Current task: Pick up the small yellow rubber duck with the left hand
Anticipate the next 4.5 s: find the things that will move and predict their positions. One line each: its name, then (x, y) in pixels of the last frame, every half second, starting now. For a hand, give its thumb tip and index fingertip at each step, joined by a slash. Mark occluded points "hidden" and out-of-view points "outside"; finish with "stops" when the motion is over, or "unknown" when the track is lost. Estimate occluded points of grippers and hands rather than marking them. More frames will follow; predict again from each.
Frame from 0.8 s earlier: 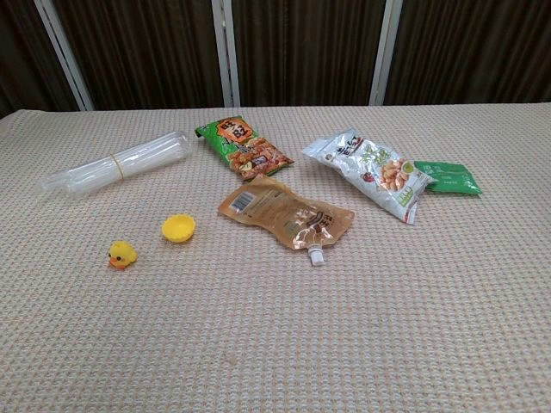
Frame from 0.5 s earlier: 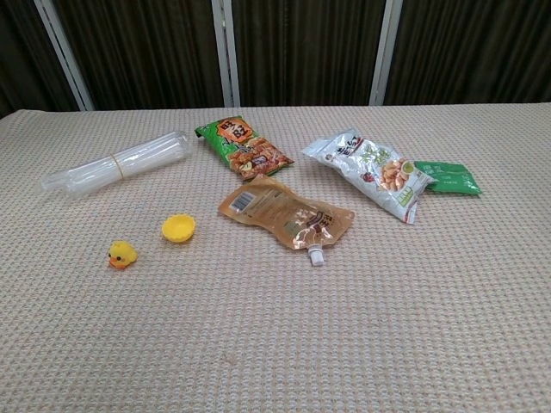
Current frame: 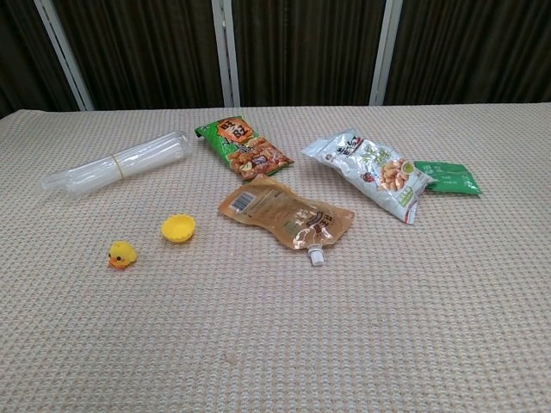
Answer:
small yellow rubber duck: (122, 255) (122, 255) (122, 255) (122, 255) (117, 256) (127, 242) (158, 225) (178, 224) stops
left robot hand: outside outside (58, 261)/(84, 213) (109, 268)/(128, 229) (115, 274)/(128, 244) (127, 257)/(135, 233) (159, 238)/(165, 215) (177, 234)/(188, 205) (174, 218)/(197, 172) (42, 225)/(81, 122)

